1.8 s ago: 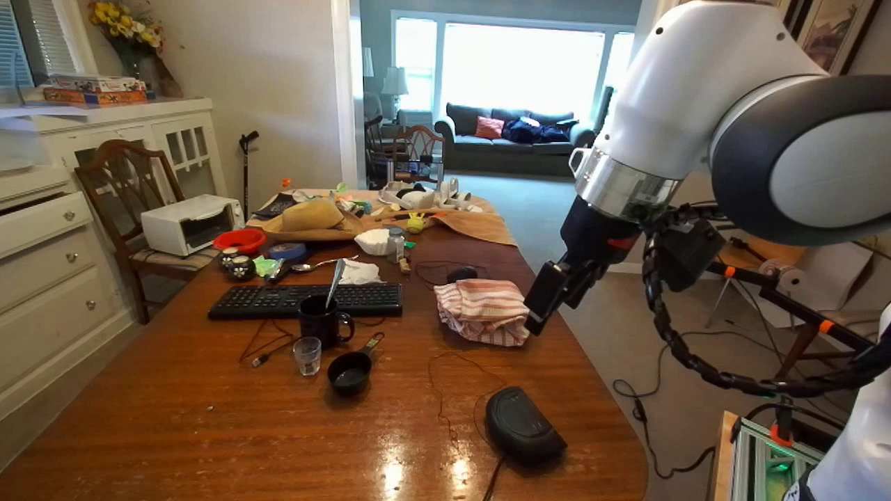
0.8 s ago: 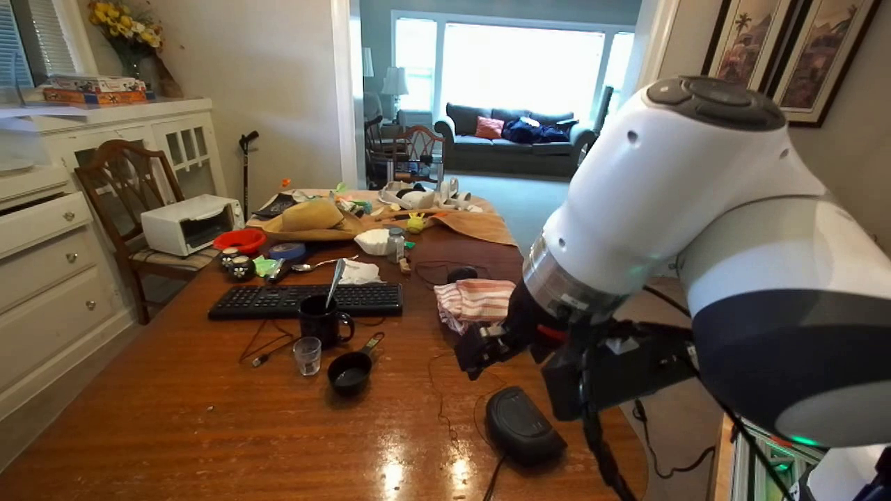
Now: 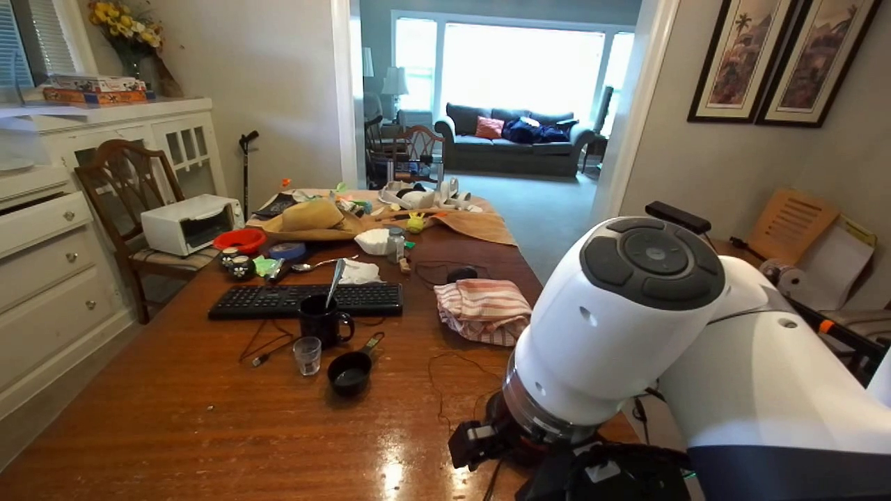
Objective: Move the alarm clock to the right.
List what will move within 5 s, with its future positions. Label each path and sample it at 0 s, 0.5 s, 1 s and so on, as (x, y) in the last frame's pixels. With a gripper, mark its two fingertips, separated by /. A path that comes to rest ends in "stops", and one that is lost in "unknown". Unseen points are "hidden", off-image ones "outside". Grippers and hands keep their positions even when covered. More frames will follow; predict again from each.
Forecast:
gripper: (537, 441)/(473, 460) (541, 453)/(475, 466) outside outside outside outside outside outside/(463, 499) outside outside outside

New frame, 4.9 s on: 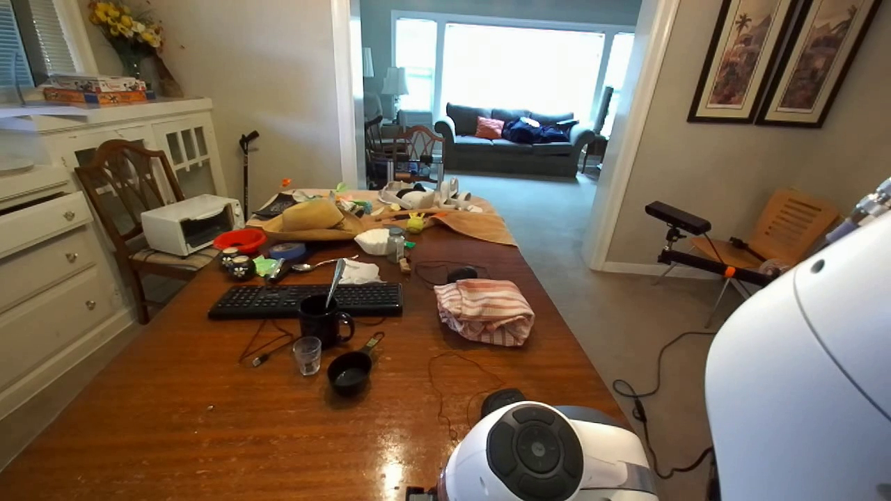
black corded alarm clock: (519, 426) (517, 427) (517, 427) hidden hidden hidden (499, 402) (467, 378) (442, 360) (432, 347) (443, 335)
gripper: outside outside (445, 497)/(445, 497) (440, 488)/(440, 488) (434, 439)/(434, 439) (430, 395)/(430, 395) (438, 353)/(438, 353) (430, 331)/(430, 331) (428, 311)/(428, 311) (424, 291)/(424, 291) (434, 268)/(434, 268)

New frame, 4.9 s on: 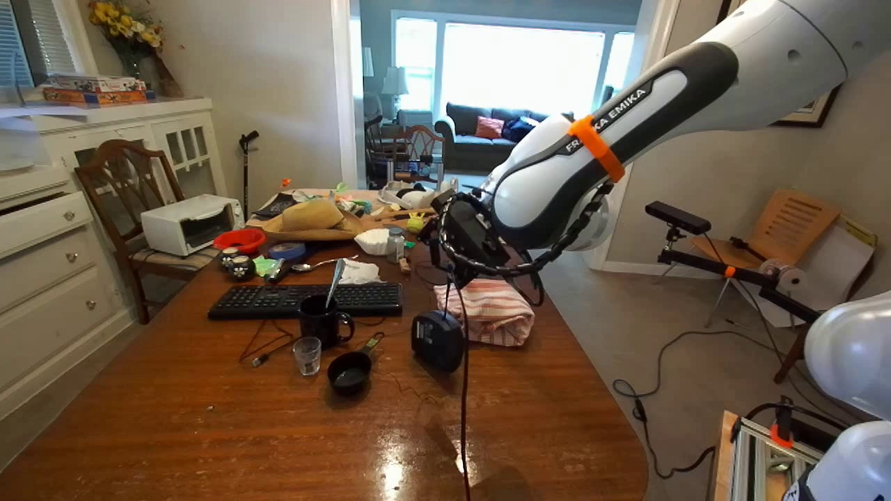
black corded alarm clock: (439, 341) (454, 317) (451, 277) (469, 250) (487, 232) (499, 226) (468, 252) (475, 278) (472, 291) (469, 293) (467, 296)
gripper: (431, 274)/(431, 274) (440, 246)/(440, 246) (442, 202)/(442, 202) (457, 166)/(457, 166) (481, 151)/(481, 151) (490, 147)/(490, 147) (465, 172)/(465, 172) (466, 203)/(466, 203) (467, 228)/(467, 228) (446, 256)/(446, 256) (425, 278)/(425, 278)

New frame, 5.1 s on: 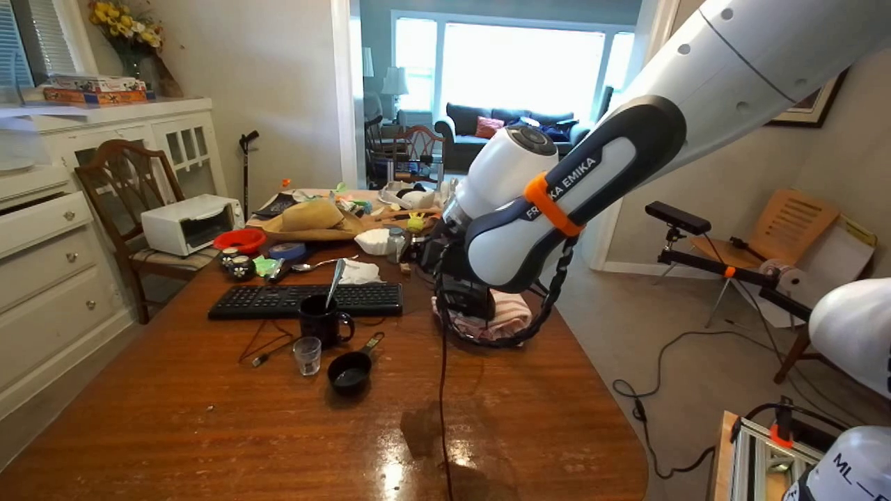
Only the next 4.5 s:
black corded alarm clock: (466, 296) (466, 299) (467, 304) (467, 310) (468, 317) (468, 322) (467, 330) (460, 350) stops
gripper: (425, 280)/(425, 280) (438, 305)/(438, 305) (448, 335)/(448, 335) (457, 344)/(457, 344) (468, 355)/(468, 355) (480, 371)/(480, 371) (486, 379)/(483, 378) (503, 375)/(475, 371) (510, 367)/(467, 366) (500, 354)/(455, 353)

